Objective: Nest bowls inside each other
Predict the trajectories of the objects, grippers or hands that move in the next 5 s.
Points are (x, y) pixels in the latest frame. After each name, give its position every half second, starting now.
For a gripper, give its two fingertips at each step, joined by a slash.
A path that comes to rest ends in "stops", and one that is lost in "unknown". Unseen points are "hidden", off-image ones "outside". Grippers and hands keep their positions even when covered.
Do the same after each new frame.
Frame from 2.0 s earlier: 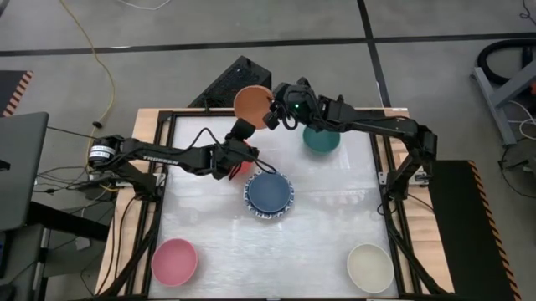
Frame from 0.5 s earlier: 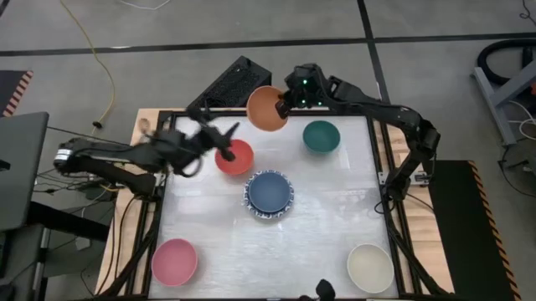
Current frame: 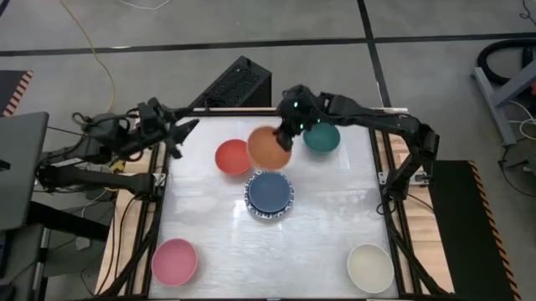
orange bowl: (269, 148) (271, 180) (273, 183) (272, 189) stops
robot's left gripper: (194, 109)/(199, 119) (198, 119)/(202, 129) (199, 122)/(204, 131) (203, 124)/(207, 133) (207, 127)/(212, 136) (219, 139)/(224, 149) (224, 142)/(229, 152) (224, 142)/(229, 152) (224, 142)/(229, 152) (220, 148)/(225, 158) (230, 165)/(230, 176)
robot's right gripper: (272, 134)/(272, 134) (271, 164)/(271, 163) (275, 168)/(275, 168) (272, 174)/(272, 173) (272, 177)/(274, 173) (270, 163)/(273, 154) (268, 174)/(269, 166) (270, 175)/(272, 168) (268, 168)/(270, 161) (267, 171)/(267, 168) (268, 171)/(268, 168)

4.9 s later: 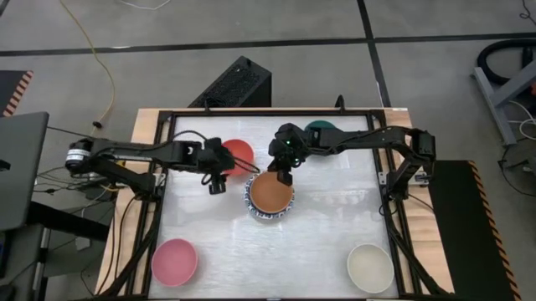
red bowl: (234, 157) (234, 157) (234, 156) (230, 141) (226, 122) (233, 118) (242, 116) (251, 115) (256, 116) (261, 117) (266, 119)
robot's left gripper: (229, 163)/(230, 174) (234, 169)/(234, 179) (233, 175)/(232, 178) (230, 164)/(230, 164) (225, 134)/(225, 134) (236, 124)/(236, 124) (247, 123)/(247, 123) (247, 124)/(247, 124) (249, 125)/(249, 125) (264, 135)/(262, 138) (255, 125)/(259, 138)
robot's right gripper: (267, 170)/(268, 168) (270, 172)/(271, 169) (271, 172)/(271, 170) (273, 165)/(274, 162) (279, 128)/(280, 126) (276, 98)/(278, 95) (271, 102)/(276, 96) (264, 106)/(273, 96) (267, 105)/(271, 100) (273, 107)/(273, 107) (276, 102)/(276, 101)

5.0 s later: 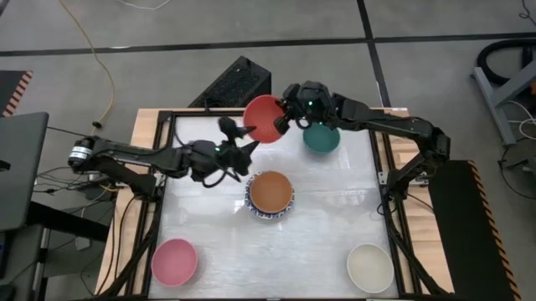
red bowl: (266, 119) (276, 146) (270, 178) (271, 191) stops
robot's left gripper: (255, 125)/(259, 138) (226, 112)/(235, 126) (202, 105)/(211, 117) (202, 118)/(209, 129) (202, 118)/(209, 129) (204, 122)/(211, 133) (204, 123)/(210, 135) (204, 125)/(210, 136) (204, 126)/(210, 137) (203, 127)/(210, 137) (215, 143)/(220, 153)
robot's right gripper: (276, 102)/(276, 101) (280, 130)/(280, 130) (271, 162)/(271, 162) (272, 174)/(272, 173) (273, 174)/(274, 170) (270, 164)/(272, 157) (269, 170)/(269, 169) (270, 166)/(270, 165) (271, 169)/(271, 168) (279, 157)/(279, 156) (302, 149)/(307, 143)

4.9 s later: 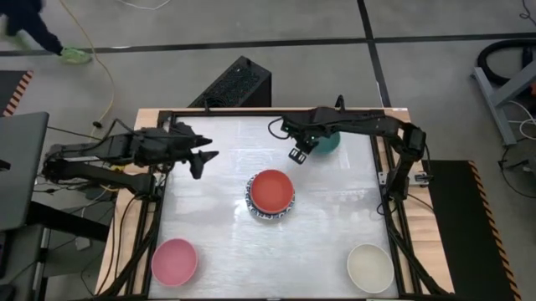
green bowl: (322, 137) (322, 137) (326, 141) (302, 130) (284, 147) (271, 183) (271, 185) (270, 187) (270, 188) stops
robot's right gripper: (302, 149)/(305, 145) (309, 153)/(317, 145) (312, 153)/(313, 153) (299, 145)/(299, 145) (289, 172)/(289, 172) (290, 197)/(290, 197) (293, 202)/(293, 202) (292, 200)/(290, 199) stops

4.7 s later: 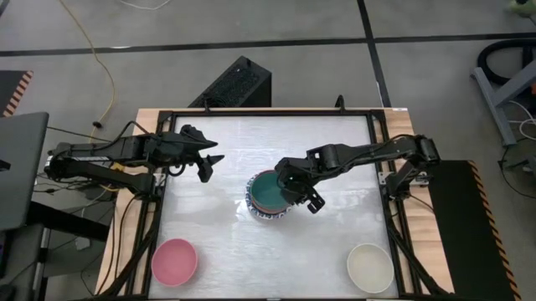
robot's right gripper: (290, 200)/(284, 192) (288, 201)/(287, 201) (285, 202)/(285, 202) (279, 202)/(279, 202) (280, 209)/(280, 209) (281, 208)/(281, 208) (321, 206)/(321, 206) (361, 232)/(362, 228) (364, 247)/(367, 234) (363, 251)/(365, 238) (363, 255)/(363, 247)

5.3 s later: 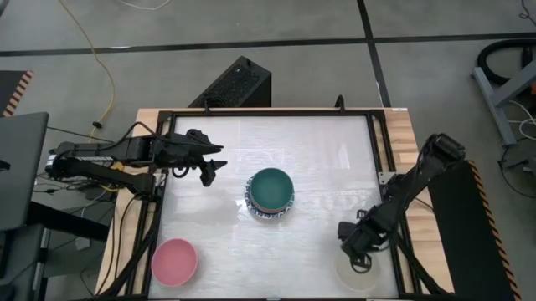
cream bowl: (358, 268) (322, 228) (296, 206) (275, 188) stops
robot's left gripper: (222, 150)/(227, 161) (221, 148)/(227, 159) (218, 145)/(225, 155) (218, 145)/(224, 155) (218, 145)/(224, 155) (218, 143)/(224, 153) (221, 161)/(223, 172) (203, 193)/(203, 205) (193, 217)/(192, 231) (184, 233)/(180, 247) (181, 232)/(179, 245)
robot's right gripper: (359, 249)/(360, 249) (329, 216)/(329, 216) (290, 166)/(290, 166) (280, 172)/(280, 172) (280, 168)/(280, 167) (278, 170)/(280, 165) (270, 160)/(272, 153) (273, 158)/(274, 150) stops

